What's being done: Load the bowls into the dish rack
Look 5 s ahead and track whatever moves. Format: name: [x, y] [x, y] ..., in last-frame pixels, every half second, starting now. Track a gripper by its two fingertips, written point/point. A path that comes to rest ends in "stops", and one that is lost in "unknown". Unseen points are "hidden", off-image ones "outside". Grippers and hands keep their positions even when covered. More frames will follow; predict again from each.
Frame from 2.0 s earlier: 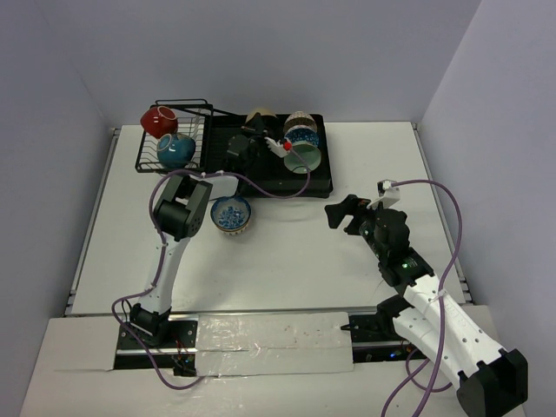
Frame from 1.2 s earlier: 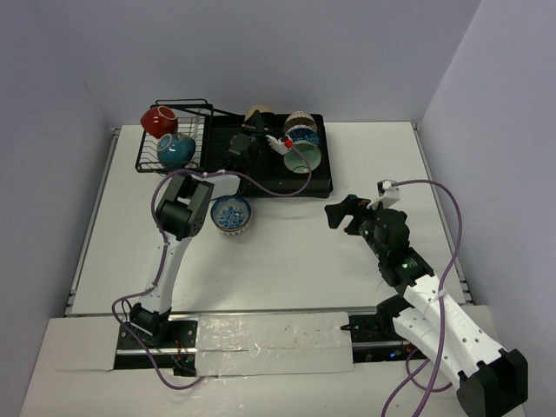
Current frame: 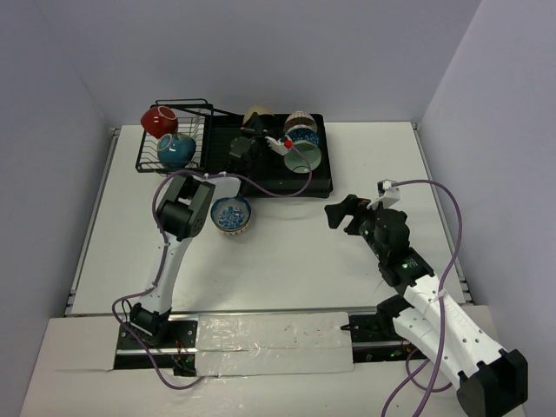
blue and white floral bowl: [231, 214] [231, 214] [231, 214] [231, 214] [231, 214] [231, 214] [231, 214] [232, 213] [233, 213] [234, 206] [236, 193]
robot's left gripper: [258, 114]/[259, 115] [257, 117]/[258, 118] [256, 116]/[259, 122] [257, 116]/[264, 127] [224, 108]/[249, 116] [214, 202]/[240, 198] [206, 225]/[223, 219] [212, 223]/[219, 220] [212, 217]/[218, 215] stops

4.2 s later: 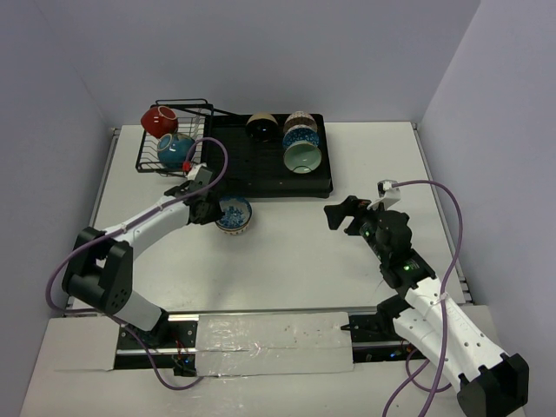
blue and white floral bowl: [233, 213] [235, 200] [236, 188] [238, 175] [246, 156] [254, 137] [257, 131] [258, 134] [260, 138] stops
robot's left gripper: [213, 218]/[216, 217] [213, 216]/[214, 215] [212, 213]/[213, 213] [217, 169]/[218, 169] [236, 120]/[236, 121] [248, 122]/[248, 123] [253, 125]/[253, 125] [255, 131]/[255, 131] [258, 132]/[258, 132] [259, 136]/[261, 141] [247, 114]/[267, 129]
robot's right gripper: [326, 206]/[350, 208] [326, 206]/[350, 208] [326, 206]/[350, 208] [327, 206]/[351, 208] [335, 201]/[360, 205] [342, 197]/[369, 202] stops

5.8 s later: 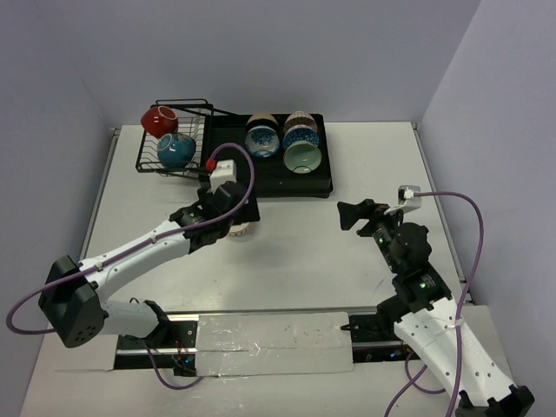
cream bowl with blue stripes: [234, 218] [234, 218] [234, 218] [235, 218] [232, 223] [245, 189] [259, 154] [261, 141] [260, 144] [261, 147] [264, 150]
robot's left gripper: [223, 210]/[254, 206] [206, 234]/[225, 225] [211, 234]/[222, 228] [212, 228]/[220, 224] [215, 228]/[215, 228] [225, 188]/[225, 188] [247, 139]/[247, 139] [253, 130]/[253, 130] [253, 136]/[253, 137] [253, 138]/[253, 138] [259, 140]/[259, 140]

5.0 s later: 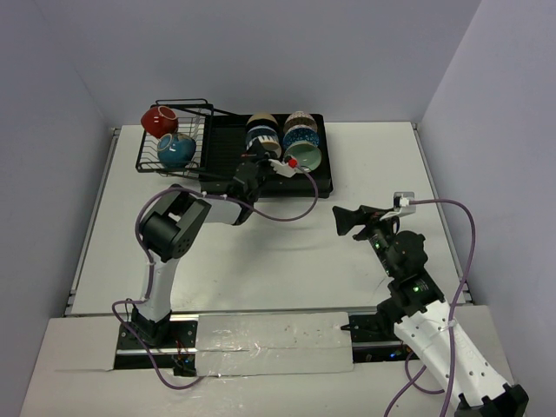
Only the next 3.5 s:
robot's left gripper: [259, 140]/[259, 140] [259, 148]/[259, 148] [258, 148]/[260, 151] [255, 142]/[264, 154] [241, 133]/[268, 149] [179, 166]/[213, 161] [148, 217]/[181, 209] [153, 221]/[186, 212]
robot's right gripper: [334, 206]/[359, 206] [334, 207]/[358, 206] [333, 208]/[357, 206] [334, 207]/[358, 206] [347, 202]/[372, 205] [388, 196]/[416, 208] [399, 202]/[428, 212] [393, 201]/[422, 211]

